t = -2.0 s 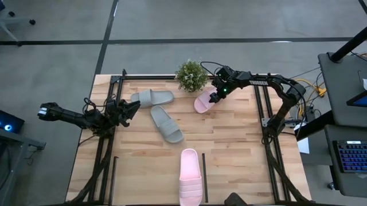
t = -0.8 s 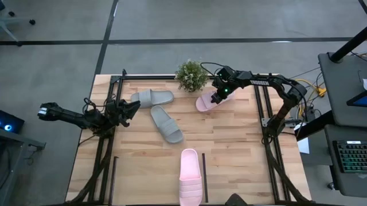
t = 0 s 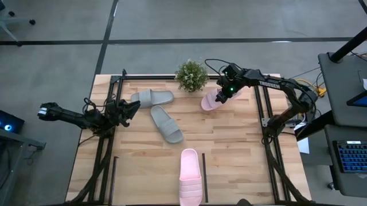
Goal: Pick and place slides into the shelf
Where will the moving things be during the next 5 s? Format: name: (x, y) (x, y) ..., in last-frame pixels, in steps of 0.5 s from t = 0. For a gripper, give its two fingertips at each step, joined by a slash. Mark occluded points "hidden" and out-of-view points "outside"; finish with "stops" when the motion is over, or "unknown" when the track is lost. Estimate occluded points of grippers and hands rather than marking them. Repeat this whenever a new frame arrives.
pink slide sandal: (220, 97) (224, 93) (221, 98) (213, 98) (202, 104) (188, 118) (176, 135) (171, 150) (168, 163) (166, 171) (165, 176)
robot's right gripper: (215, 101)/(215, 101) (220, 98)/(220, 97) (219, 103)/(219, 103) (215, 105)/(214, 105) (207, 109)/(207, 109) (196, 125)/(196, 125) (184, 142)/(184, 141) (179, 156)/(179, 156) (177, 172)/(177, 172) (175, 179)/(175, 179) (172, 184)/(172, 184)

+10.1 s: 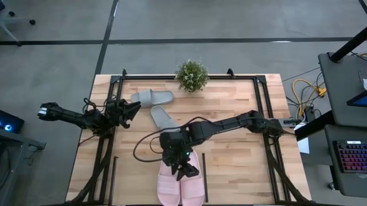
robot's left gripper: (140, 103)/(140, 106) (140, 103)/(140, 106) (140, 103)/(140, 106) (140, 103)/(140, 106) (141, 104)/(141, 106) (141, 104)/(141, 106) (140, 103)/(141, 106) (141, 103)/(141, 106) (140, 103)/(141, 106) (142, 103)/(143, 106) (146, 98)/(148, 102)
robot's right gripper: (177, 181)/(173, 175) (174, 178)/(170, 173) (156, 171)/(154, 167) (138, 134)/(138, 134) (157, 114)/(157, 114) (197, 101)/(197, 101) (234, 98)/(234, 98) (213, 102)/(213, 102) (227, 87)/(227, 87) (232, 99)/(232, 99) (229, 102)/(229, 102)

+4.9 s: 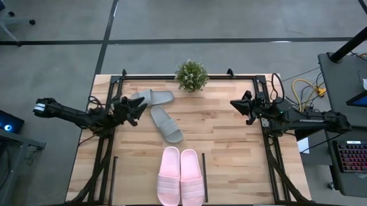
robot's left gripper: (145, 98)/(147, 103) (148, 95)/(151, 96) (156, 92)/(161, 98) (146, 86)/(152, 87) (143, 96)/(149, 96) (136, 99)/(143, 99) (142, 95)/(149, 95) (147, 95)/(154, 95) (139, 99)/(147, 99) (139, 102)/(146, 103) (144, 102)/(151, 103)

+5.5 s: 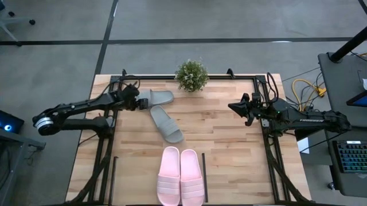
gray slide sandal: (152, 98) (152, 98) (154, 98) (155, 97) (156, 97) (156, 97) (156, 98) (157, 98) (161, 105) (161, 111) (161, 113)
robot's left gripper: (140, 103)/(146, 102) (140, 100)/(146, 99) (145, 98)/(151, 97) (147, 99)/(152, 98) (148, 98)/(152, 97) (150, 96)/(150, 96) (149, 92)/(149, 92) (148, 96)/(148, 96) (148, 103)/(148, 103) (144, 107)/(144, 107) (143, 109)/(143, 109)
robot's right gripper: (227, 105)/(227, 105) (227, 105)/(227, 105) (227, 105)/(227, 105) (227, 105)/(227, 105) (227, 105)/(227, 105) (227, 105)/(227, 105) (227, 105)/(227, 105) (227, 105)/(227, 105) (227, 105)/(227, 105) (231, 102)/(230, 100) (211, 103)/(212, 96)

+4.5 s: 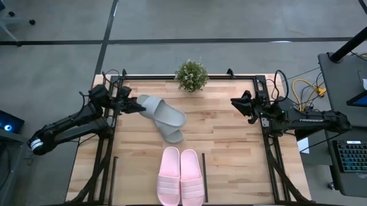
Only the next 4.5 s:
gray slide sandal: (161, 111) (161, 113) (158, 116) (157, 119) (155, 120) (154, 120) (154, 120) (155, 121) (158, 120) (161, 120)
robot's left gripper: (144, 107)/(144, 107) (143, 109)/(143, 109) (139, 112)/(139, 112) (136, 113)/(136, 113) (135, 114)/(135, 114) (134, 114)/(134, 114) (134, 114)/(134, 114) (134, 114)/(134, 114) (135, 113)/(134, 113) (138, 111)/(134, 113)
robot's right gripper: (231, 102)/(230, 100) (211, 103)/(212, 96) (185, 111)/(185, 103) (167, 114)/(166, 106) (155, 113)/(154, 105) (153, 110)/(152, 102) (151, 110)/(150, 103) (151, 109)/(151, 106) (152, 108)/(152, 108) (157, 107)/(157, 107)

